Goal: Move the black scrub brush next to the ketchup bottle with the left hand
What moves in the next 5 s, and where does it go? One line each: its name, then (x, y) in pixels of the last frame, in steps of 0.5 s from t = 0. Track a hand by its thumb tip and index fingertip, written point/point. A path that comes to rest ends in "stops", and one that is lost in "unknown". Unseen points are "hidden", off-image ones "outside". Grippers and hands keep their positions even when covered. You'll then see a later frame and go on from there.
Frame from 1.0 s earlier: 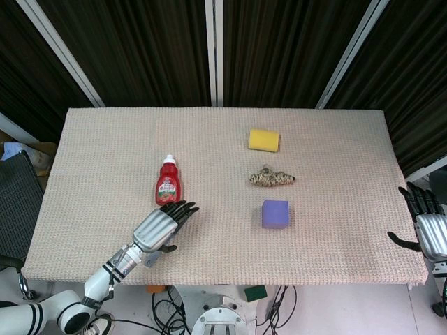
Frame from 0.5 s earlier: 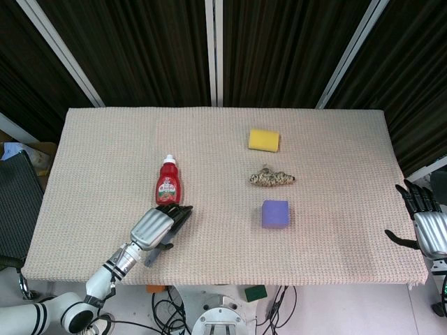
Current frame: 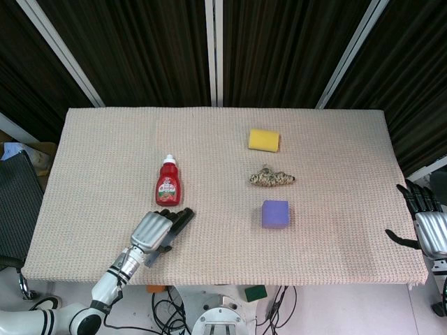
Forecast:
black scrub brush with grey handle: (170, 237) (173, 237) (172, 236) (168, 230) (167, 221) (177, 195) (199, 160) (210, 167) (214, 184) stops
left robot hand: (171, 248)/(183, 215) (180, 249)/(187, 215) (176, 245)/(185, 214) (172, 239)/(180, 217) (174, 229)/(180, 213) (186, 202)/(190, 186) (210, 165)/(212, 150) (220, 172)/(223, 157) (227, 182)/(229, 141) (163, 196)/(156, 151) (78, 225)/(59, 181)
right robot hand: (386, 230)/(397, 185) (388, 231)/(400, 186) (387, 232)/(398, 186) (386, 232)/(396, 186) (386, 232)/(396, 186) (386, 231)/(397, 186) (387, 233)/(398, 187) (383, 234)/(395, 188) (386, 234)/(397, 188) (390, 235)/(402, 189) (393, 235)/(406, 190)

